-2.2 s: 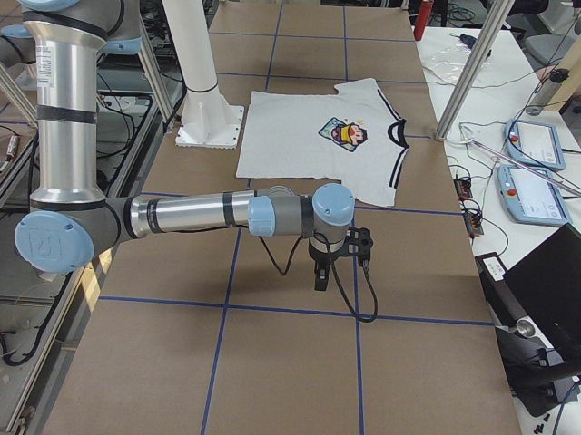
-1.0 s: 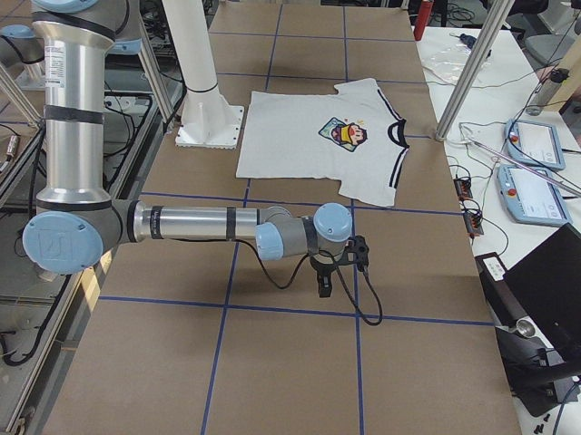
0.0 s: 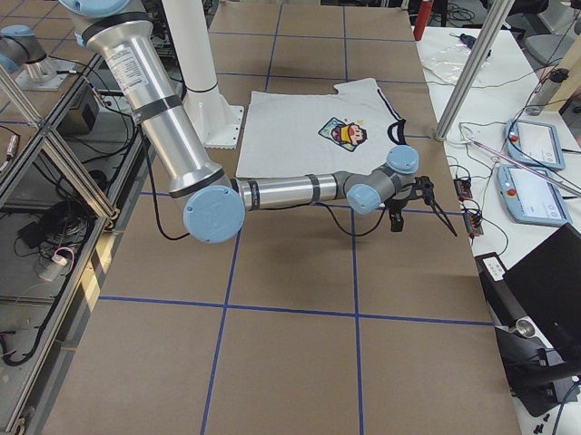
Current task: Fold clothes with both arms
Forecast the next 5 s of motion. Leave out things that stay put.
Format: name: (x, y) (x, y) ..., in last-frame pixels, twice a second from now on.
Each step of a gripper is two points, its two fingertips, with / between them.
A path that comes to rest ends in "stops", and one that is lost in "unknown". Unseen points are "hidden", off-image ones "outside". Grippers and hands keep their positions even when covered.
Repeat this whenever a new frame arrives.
robot's right gripper: (388, 208)/(393, 231) (396, 198)/(398, 220) (394, 194)/(396, 215) (391, 194)/(393, 213) (392, 194)/(393, 211) (391, 198)/(391, 198) (385, 173)/(385, 173) (384, 153)/(384, 153) (389, 156)/(389, 156) (392, 157)/(392, 157) (393, 143)/(391, 156)

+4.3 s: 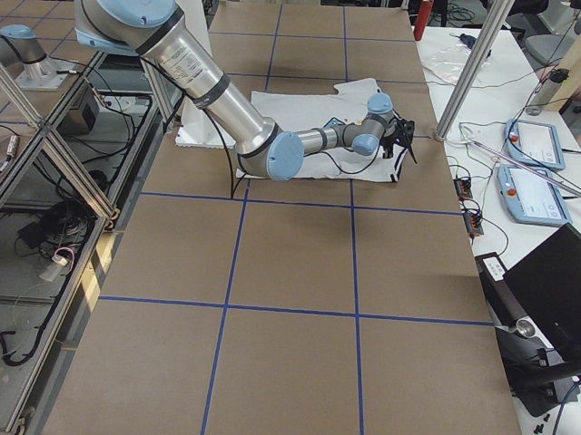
robot's left gripper: outside/(332, 0) outside/(333, 0) (347, 9)/(344, 13) (357, 42)/(356, 46) (371, 68)/(373, 74) (375, 76)/(376, 79) (373, 79)/(374, 82) (373, 81)/(373, 81) (375, 79)/(375, 79) (376, 98)/(376, 98) (381, 107)/(381, 107)
robot's right gripper: (391, 157)/(391, 157) (393, 153)/(392, 159) (387, 132)/(384, 151) (364, 144)/(359, 166) (349, 164)/(344, 188) (346, 168)/(342, 193) (347, 167)/(342, 192) (347, 165)/(343, 190) (348, 164)/(344, 189) stops

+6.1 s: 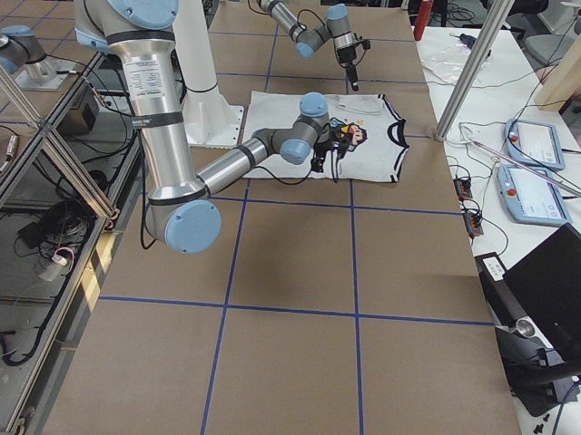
robot's left gripper: (355, 90)/(356, 91) (345, 82)/(346, 84) (344, 79)/(345, 79) (344, 78)/(345, 78) (344, 77)/(345, 78) (344, 77)/(345, 78) (328, 75)/(330, 75) (287, 84)/(291, 86) (256, 90)/(261, 95) (248, 91)/(253, 97) (251, 93)/(252, 95)
robot's right gripper: (330, 152)/(320, 171) (287, 150)/(272, 165) (266, 162)/(249, 174) (251, 168)/(235, 177) (244, 171)/(231, 178) (237, 174)/(235, 176) (233, 169)/(233, 169) (230, 165)/(230, 165) stops

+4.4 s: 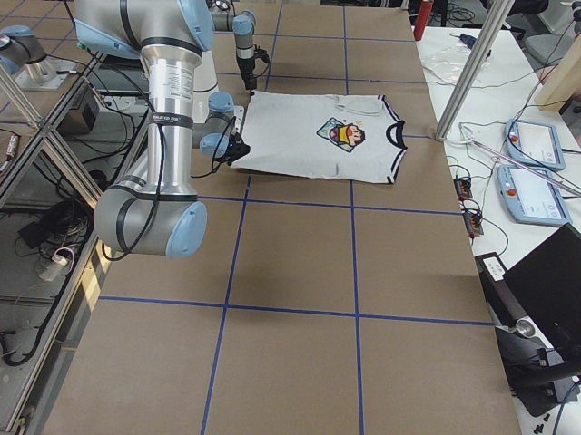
white printed T-shirt: (321, 137) (321, 137) (321, 137) (325, 136) (328, 136) (333, 135) (343, 136) (352, 137) stops
robot's left gripper: (249, 91)/(253, 97) (250, 93)/(252, 95) (254, 93)/(254, 93) (250, 83)/(250, 83) (258, 66)/(258, 66) (300, 68)/(300, 68) (344, 73)/(344, 73) (363, 80)/(363, 80) (372, 86)/(372, 87) (375, 88)/(375, 89) (379, 82)/(380, 84)
robot's right gripper: (229, 165)/(229, 165) (231, 164)/(231, 164) (233, 164)/(233, 164) (233, 161)/(233, 161) (246, 150)/(246, 150) (285, 145)/(285, 145) (333, 151)/(333, 151) (370, 158)/(370, 158) (387, 164)/(387, 164) (389, 168)/(388, 169) (389, 163)/(380, 171)

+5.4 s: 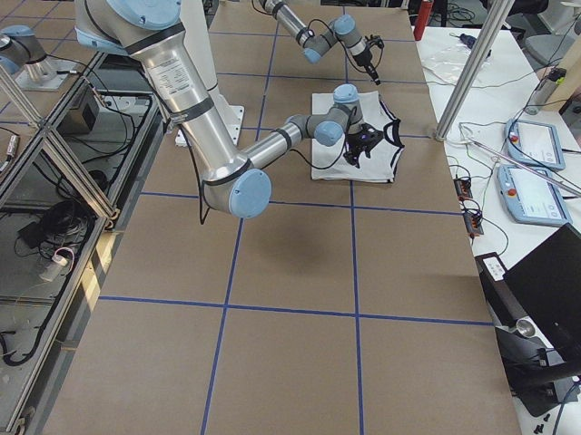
white printed T-shirt: (354, 138) (354, 138) (354, 138) (354, 138) (354, 138) (342, 142) (329, 146) (308, 151) (274, 157) stops
robot's left gripper: (377, 83)/(379, 85) (377, 82)/(378, 83) (377, 81)/(378, 82) (377, 80)/(378, 82) (377, 80)/(378, 82) (377, 80)/(378, 81) (367, 79)/(368, 80) (336, 88)/(338, 89) (310, 99)/(313, 101) (294, 103)/(299, 106) (287, 105)/(291, 108)
robot's right gripper: (358, 159)/(348, 168) (332, 163)/(318, 174) (326, 168)/(312, 178) (324, 171)/(311, 180) (319, 174)/(316, 175) (315, 171)/(314, 171) (278, 161)/(278, 161) (216, 150)/(212, 152) (240, 138)/(225, 147) (281, 132)/(262, 144) (291, 132)/(273, 143)

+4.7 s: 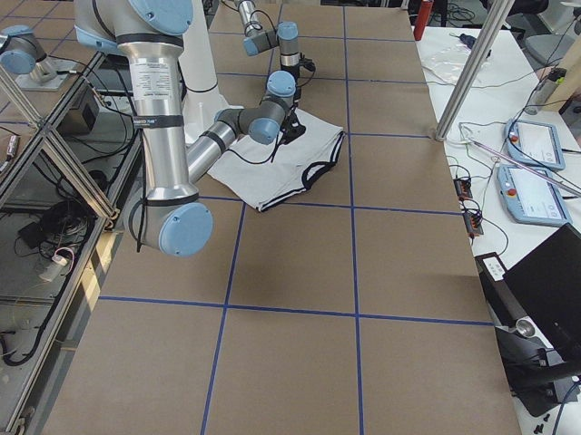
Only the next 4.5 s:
white printed T-shirt: (274, 157) (274, 157) (274, 157) (280, 154) (305, 142) (330, 131) (336, 129) stops
robot's left gripper: (291, 105)/(295, 108) (286, 104)/(290, 108) (286, 105)/(289, 108) (289, 105)/(289, 105) (318, 91)/(318, 91) (367, 85)/(367, 85) (389, 90)/(389, 90) (379, 82)/(382, 84) (373, 80)/(376, 82) (371, 80)/(374, 82)
robot's right gripper: (288, 131)/(269, 143) (292, 133)/(274, 145) (306, 137)/(288, 150) (309, 140)/(290, 153) (310, 143)/(292, 156) (301, 142)/(285, 157) (282, 142)/(268, 157) (276, 142)/(261, 155) (280, 137)/(265, 150) (288, 136)/(273, 149)

